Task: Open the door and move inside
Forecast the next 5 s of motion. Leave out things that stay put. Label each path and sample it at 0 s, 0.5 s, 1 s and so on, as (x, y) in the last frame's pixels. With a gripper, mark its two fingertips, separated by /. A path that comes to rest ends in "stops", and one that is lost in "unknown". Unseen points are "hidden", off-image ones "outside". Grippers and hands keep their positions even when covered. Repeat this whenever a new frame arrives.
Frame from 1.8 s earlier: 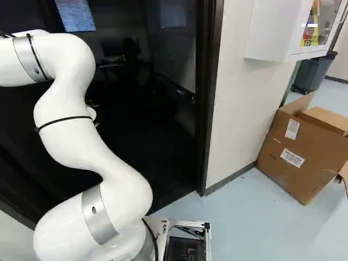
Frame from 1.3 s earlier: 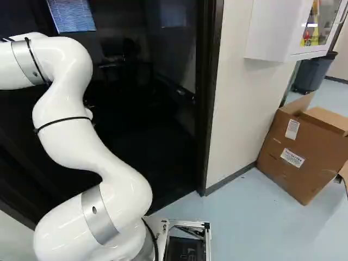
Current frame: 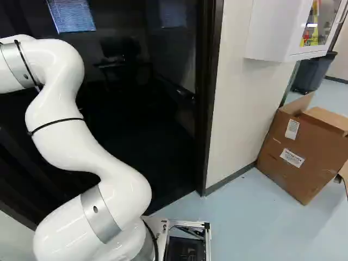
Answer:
black robot gripper: (73, 101)/(65, 102) (72, 102)/(63, 103) (71, 102)/(63, 103) (72, 102)/(63, 103) (76, 102)/(67, 103) (82, 102)/(73, 104) (88, 103)/(79, 104) (95, 104)/(85, 105) (101, 105)/(90, 105) (108, 107)/(97, 106) (115, 108)/(102, 107)

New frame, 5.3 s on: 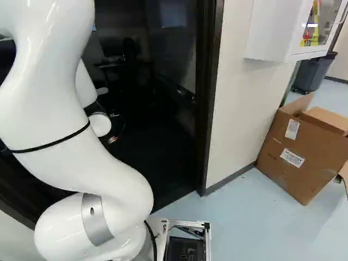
dark brown door: (29, 102) (29, 102) (29, 102) (29, 102) (29, 102) (29, 103) (30, 106) (32, 111) (34, 116) (36, 124) (38, 133)
black robot gripper: (119, 109)/(107, 108) (127, 110)/(114, 109) (135, 111)/(121, 109) (142, 112)/(128, 110) (149, 114)/(134, 111) stops

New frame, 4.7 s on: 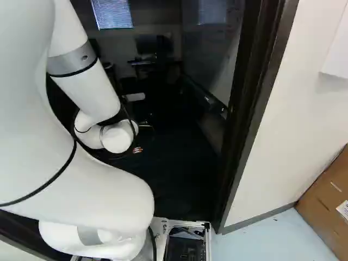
dark brown door: (37, 128) (38, 137) (38, 148) (36, 160) (33, 170) (30, 179) (26, 190) (23, 198) hidden hidden hidden

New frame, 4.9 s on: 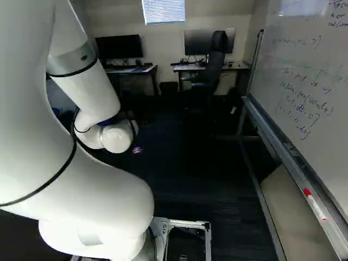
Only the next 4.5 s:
black robot gripper: (151, 114)/(136, 112) (151, 114)/(136, 112) (151, 114)/(136, 112) (151, 114)/(136, 112) (152, 115)/(138, 112) (156, 116)/(141, 113) (159, 117)/(144, 114) (167, 120)/(151, 116) (174, 123)/(157, 119) (176, 124)/(159, 120)

